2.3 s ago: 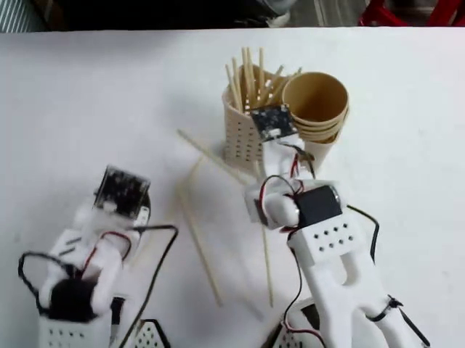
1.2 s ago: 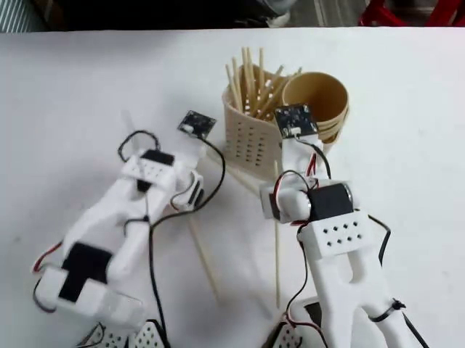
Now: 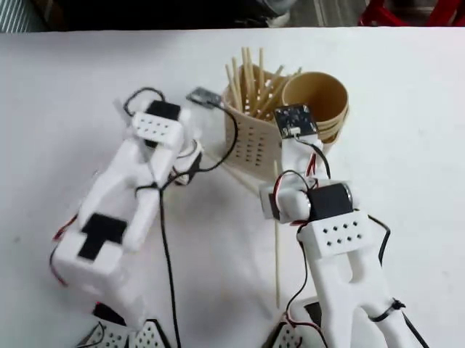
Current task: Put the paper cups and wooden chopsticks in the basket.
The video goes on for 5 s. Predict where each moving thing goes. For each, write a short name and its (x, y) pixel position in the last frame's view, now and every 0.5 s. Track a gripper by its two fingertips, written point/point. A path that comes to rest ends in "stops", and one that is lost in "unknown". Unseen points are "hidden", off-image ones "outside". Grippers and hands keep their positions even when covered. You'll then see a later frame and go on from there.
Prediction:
wooden chopstick: (277, 233) (260, 224) (260, 134) (275, 54) (280, 116) (270, 123) stops
wooden chopstick: hidden (150, 185) (138, 192) (135, 187) (135, 185) (134, 120) (177, 62) hidden (260, 62) hidden (263, 104)
wooden chopstick: hidden (148, 187) (137, 194) (134, 189) (134, 186) (132, 122) (174, 64) hidden (259, 64) hidden (272, 127)
left gripper: (169, 182)/(175, 184) (154, 165)/(160, 167) (146, 159)/(152, 162) (145, 154)/(150, 156) (146, 147)/(152, 149) (139, 88)/(147, 90) (185, 15)/(195, 17) (234, 0)/(243, 1) (279, 9)/(291, 15) (258, 48)/(287, 63) (189, 71)/(208, 81)
right gripper: (274, 196)/(280, 195) (254, 186)/(261, 184) (248, 98)/(258, 96) (296, 10)/(305, 11) (286, 46)/(310, 41) (259, 167)/(266, 165) (251, 216)/(256, 214) (250, 221)/(256, 219) stops

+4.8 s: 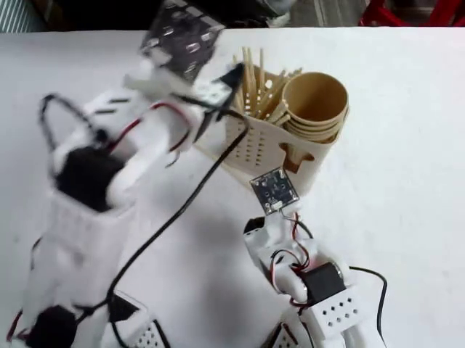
wooden chopstick: (270, 123) (270, 123) (270, 123) (270, 123) (270, 123) (272, 119) (278, 108) (280, 104) (270, 122) (270, 123) hidden
wooden chopstick: (263, 104) (263, 104) (263, 104) (263, 104) (263, 104) (265, 100) (271, 90) (273, 87) (264, 102) (263, 103) hidden
wooden chopstick: (272, 127) (272, 127) (272, 127) (272, 127) (272, 127) (274, 123) (280, 111) (282, 108) (272, 125) (272, 126) hidden
wooden chopstick: (224, 167) (224, 167) (224, 167) (224, 167) hidden hidden hidden hidden hidden hidden (195, 105)
beige plastic basket: (280, 134) (280, 134) (280, 134) (280, 134) (280, 134) (281, 132) (286, 126) (287, 125) (280, 133) stops
stack of brown paper cups: (313, 112) (313, 112) (313, 112) (313, 112) (313, 112) (315, 109) (320, 98) (320, 96) (314, 111) stops
left gripper: (219, 51)/(243, 63) (142, 101)/(155, 107) (121, 145)/(128, 147) (100, 160)/(105, 160) (112, 178)/(118, 179) (113, 186)/(119, 186) stops
right gripper: (250, 221)/(256, 219) (251, 221)/(256, 219) (256, 211)/(261, 209) (244, 198)/(250, 195) (200, 181)/(210, 173) (181, 164)/(198, 150) (183, 157)/(201, 144) (187, 150)/(198, 142) (175, 162)/(181, 158) (158, 156)/(164, 151) (164, 109)/(170, 104)

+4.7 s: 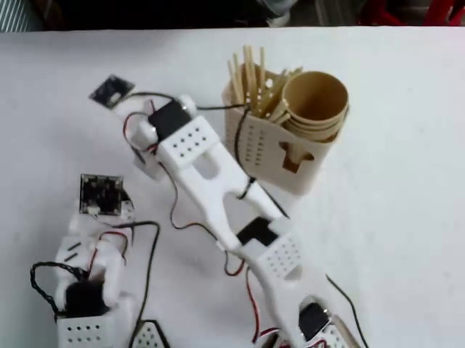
wooden chopstick: hidden (195, 105) hidden hidden (272, 47) (248, 45) stops
left gripper: (114, 186)/(120, 186) (114, 186)/(120, 186) (114, 186)/(120, 186) (114, 186)/(120, 186) (114, 186)/(120, 187) (114, 202)/(120, 202) (114, 202)/(120, 202) (116, 202)/(122, 203) (124, 205)/(129, 206) (131, 207)/(137, 209) (136, 214)/(142, 215)
right gripper: (151, 153)/(157, 148) (172, 79)/(179, 74) (266, 0)/(275, 0) (270, 11)/(278, 9) (268, 37)/(276, 35) (269, 40)/(289, 37) (272, 68)/(289, 66) (274, 103)/(284, 101) (276, 142)/(284, 140) (278, 181)/(285, 180) (280, 211)/(286, 210)

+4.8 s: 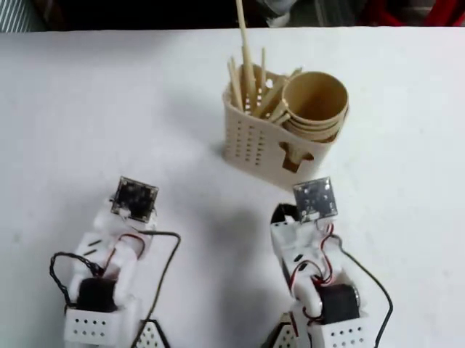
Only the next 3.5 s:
left gripper: (135, 209)/(141, 210) (138, 221)/(144, 223) (141, 233)/(147, 235) (142, 238)/(148, 240) stops
right gripper: (280, 204)/(286, 204) (281, 220)/(286, 219) (282, 236)/(287, 235) (282, 243)/(288, 241) stops

